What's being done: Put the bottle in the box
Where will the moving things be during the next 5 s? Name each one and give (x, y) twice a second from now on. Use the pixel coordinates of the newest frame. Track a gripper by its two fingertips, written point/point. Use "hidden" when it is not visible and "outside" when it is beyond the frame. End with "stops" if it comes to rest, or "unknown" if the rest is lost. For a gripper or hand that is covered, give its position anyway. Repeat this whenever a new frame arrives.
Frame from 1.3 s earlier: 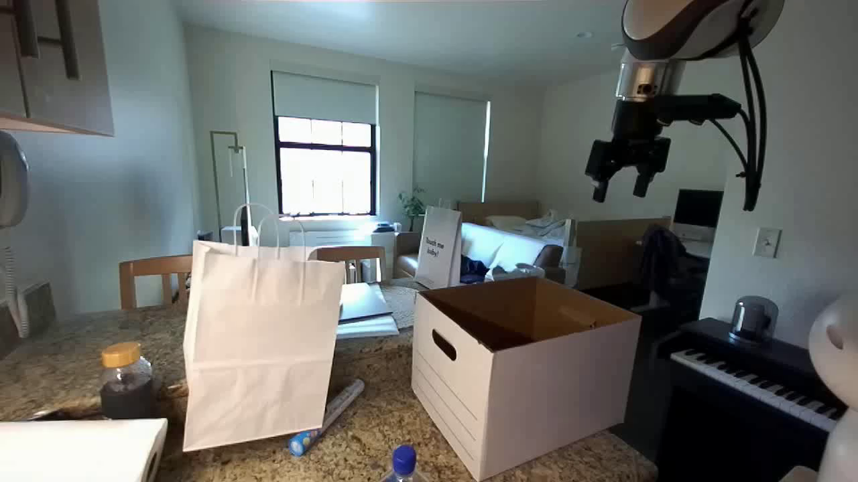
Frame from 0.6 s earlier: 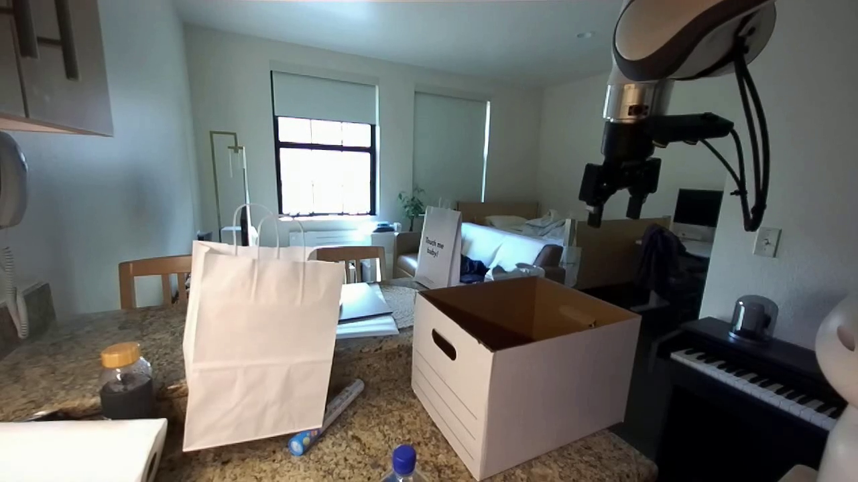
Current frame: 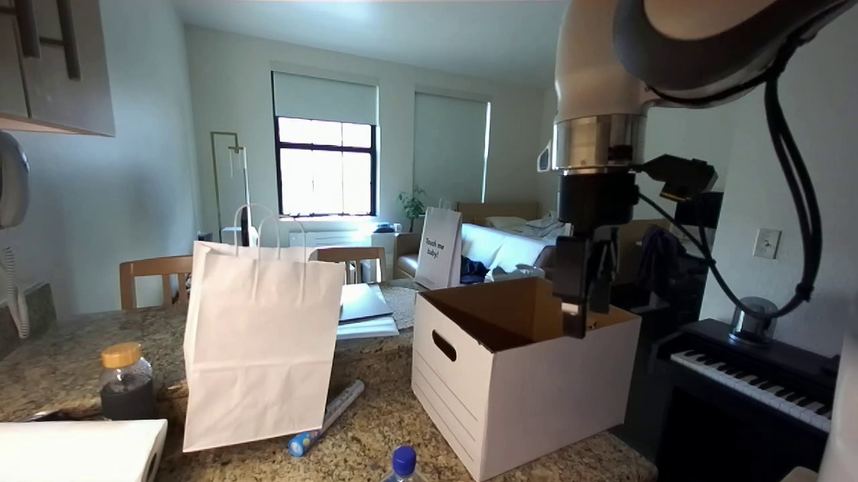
gripper: (600, 311)/(575, 334) (513, 360)/(463, 396) (475, 382)/(422, 431) (490, 428)/(442, 481) (485, 417)/(432, 444) (485, 421)/(433, 437) (463, 438)/(409, 449) (445, 471)/outside (414, 445)/(391, 453) (420, 442)/(389, 453) (431, 438)/(387, 458)

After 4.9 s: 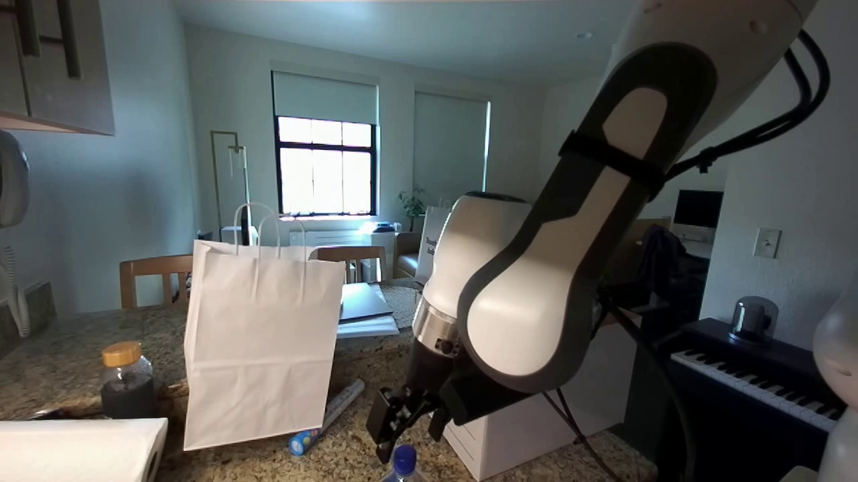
clear plastic bottle with blue cap: (404, 471) (404, 471) (406, 474) (377, 455) (395, 337) (441, 265) (504, 274) (567, 283) (563, 297) (552, 304) hidden
gripper: (431, 437)/(383, 457) (424, 451)/(398, 465) (418, 460)/(400, 470) (394, 433)/(374, 443) (393, 303)/(375, 309) (455, 168)/(440, 170) (554, 170)/(541, 173) (583, 241)/(571, 245) (565, 264)/(554, 267) (564, 282)/(551, 284) (580, 300)/(558, 302)

